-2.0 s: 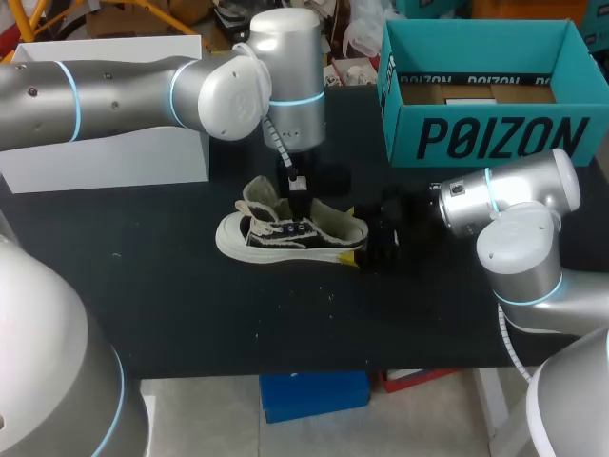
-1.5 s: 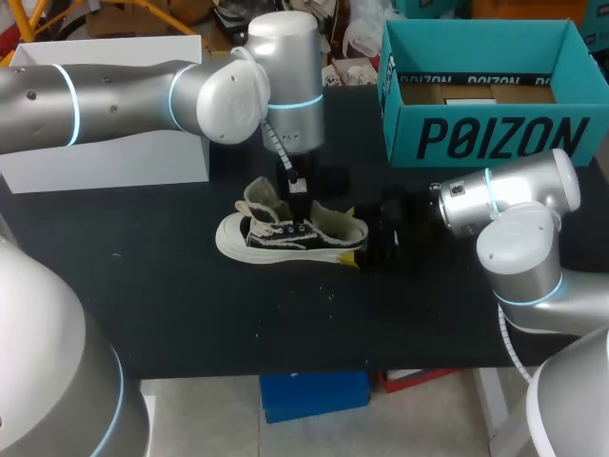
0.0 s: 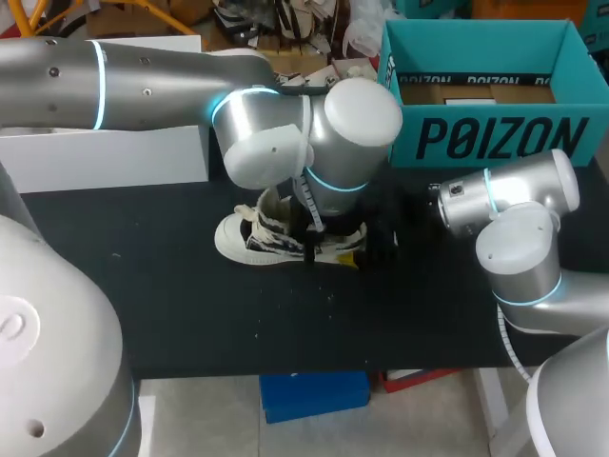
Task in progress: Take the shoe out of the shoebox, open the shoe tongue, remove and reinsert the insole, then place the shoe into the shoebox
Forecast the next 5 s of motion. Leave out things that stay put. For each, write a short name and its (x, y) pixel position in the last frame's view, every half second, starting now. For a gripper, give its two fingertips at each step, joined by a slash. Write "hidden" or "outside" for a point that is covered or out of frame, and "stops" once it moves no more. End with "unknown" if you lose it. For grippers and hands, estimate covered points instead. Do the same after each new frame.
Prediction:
robot's left gripper: (298, 240)/(298, 250) (293, 231)/(293, 242) (288, 226)/(288, 232) (290, 232)/(290, 233) (291, 230)/(291, 230) (293, 227)/(293, 227) (293, 227)/(293, 227) (295, 230)/(295, 230) (298, 232)/(298, 232) (301, 230)/(300, 234) (303, 228)/(301, 237)

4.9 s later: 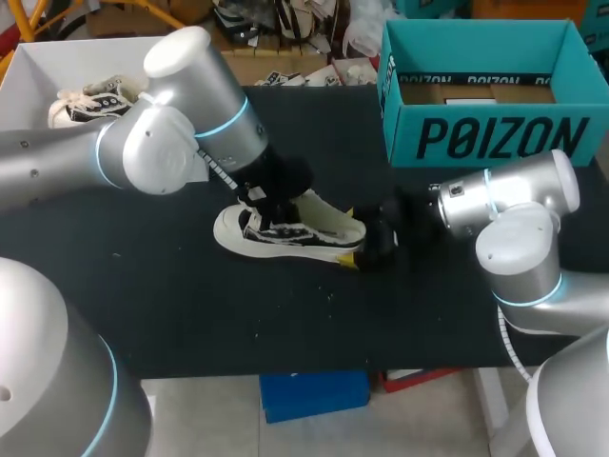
robot's left gripper: (303, 228)/(301, 236) (300, 235)/(300, 235) (306, 238)/(306, 238) (319, 232)/(319, 232) (315, 234)/(315, 234) (309, 245)/(309, 245) (315, 239)/(314, 245) (305, 239)/(305, 248) (299, 235)/(300, 244) (301, 242)/(301, 243) (304, 238)/(304, 239)

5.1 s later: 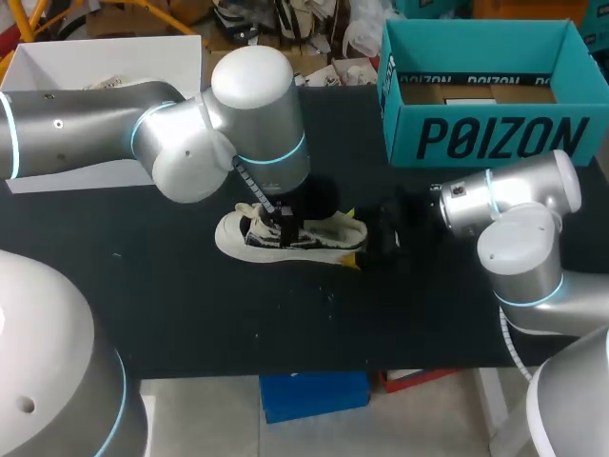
blue insole: hidden (299, 234) (304, 232) (308, 234) (308, 234) (308, 234) (308, 235) (309, 235) (310, 232) (311, 229) (317, 220)
robot's left gripper: (304, 237)/(304, 238) (304, 228)/(304, 229) (300, 229)/(300, 230) (320, 220)/(318, 231) (332, 221)/(330, 230) (348, 216)/(342, 230) (347, 224)/(342, 238) (351, 223)/(347, 237) (351, 218)/(348, 230) (347, 218)/(345, 227) (351, 214)/(350, 218)

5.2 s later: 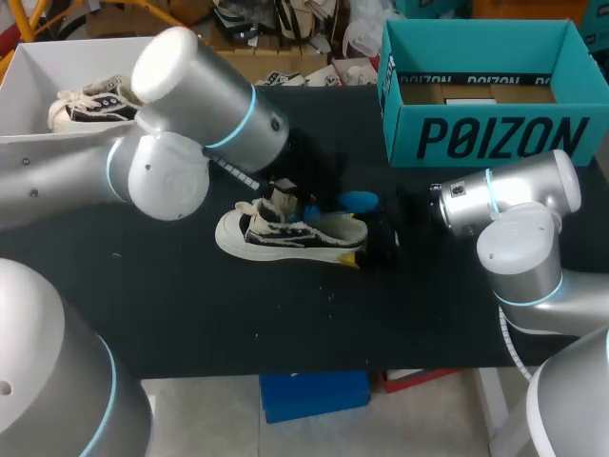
blue insole: (321, 214) (331, 179) (340, 164) (340, 152) (342, 126) (345, 105) (345, 97) stops
robot's left gripper: (350, 198)/(349, 202) (356, 151)/(356, 155) (359, 131)/(358, 134) (350, 117)/(350, 120) (342, 74)/(342, 76) (341, 47)/(340, 49) (341, 42)/(341, 44) stops
robot's right gripper: (341, 258)/(341, 226) (341, 258)/(341, 226) (341, 258)/(341, 226) (341, 258)/(341, 226) (341, 258)/(341, 226) (341, 258)/(341, 226) (343, 260)/(343, 224) (359, 252)/(355, 215) (351, 239)/(346, 202) (344, 236)/(337, 198) (341, 236)/(333, 199)

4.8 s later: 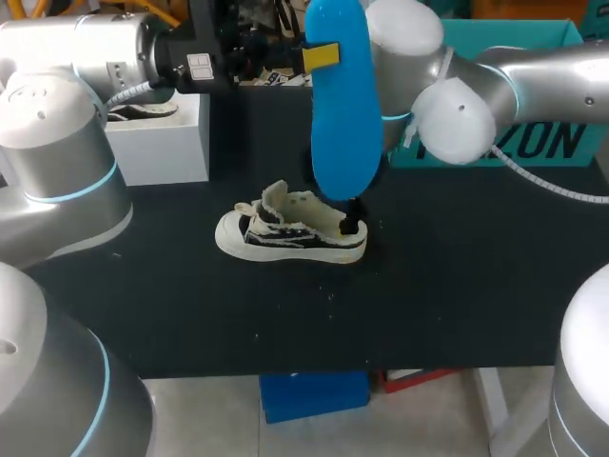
robot's right gripper: (342, 235)/(334, 198) (340, 237)/(331, 199) (332, 236)/(325, 199) (334, 234)/(329, 196) (338, 239)/(337, 200) (342, 247)/(341, 210) (346, 251)/(345, 214) (352, 244)/(350, 206) (345, 225)/(339, 188) (326, 220)/(319, 184) (315, 221)/(308, 186)

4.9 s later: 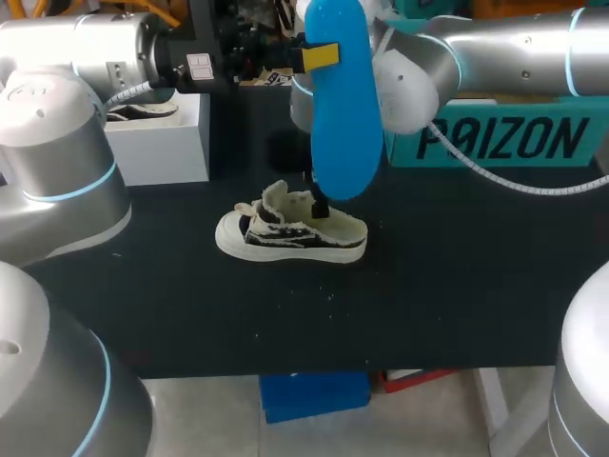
black and white canvas shoe: (290, 228) (290, 228) (291, 227) (314, 195) (334, 169) (332, 168) (326, 185) (331, 195) (337, 204) stops
robot's right gripper: (317, 221)/(310, 185) (311, 220)/(308, 197) (309, 209)/(309, 208) (321, 190)/(321, 190) (345, 147)/(346, 147) (344, 151)/(345, 151) (336, 178)/(337, 177) (338, 196)/(339, 196) (337, 197)/(352, 197) (325, 168)/(370, 178) (337, 156)/(382, 172)

